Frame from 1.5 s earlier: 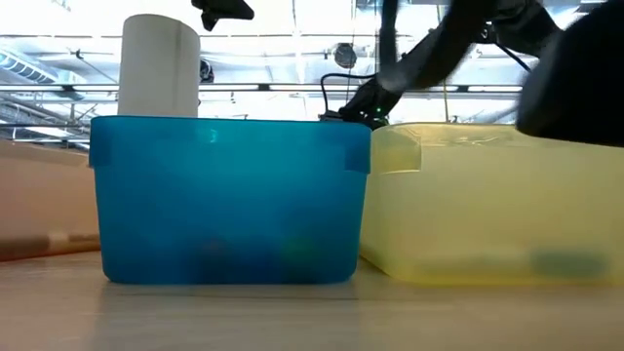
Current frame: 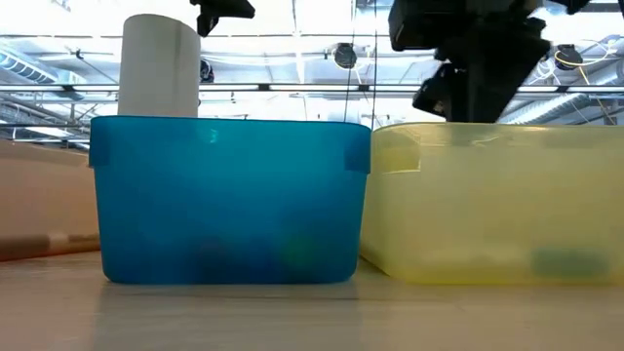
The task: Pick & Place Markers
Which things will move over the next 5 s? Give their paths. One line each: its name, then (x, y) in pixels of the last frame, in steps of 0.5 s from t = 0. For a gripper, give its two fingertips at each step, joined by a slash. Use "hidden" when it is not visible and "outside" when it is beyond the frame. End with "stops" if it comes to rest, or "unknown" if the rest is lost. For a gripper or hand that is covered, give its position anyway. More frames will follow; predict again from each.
robot's left gripper: (252, 17)/(253, 13) (247, 10)/(246, 5) (163, 42)/(159, 38) (132, 73)/(127, 70) (127, 64)/(121, 61) stops
robot's right gripper: (483, 133)/(469, 144) (515, 106)/(488, 132) outside (594, 14)/(550, 41) (592, 45)/(546, 66) (591, 48)/(545, 69) (590, 39)/(544, 61) stops

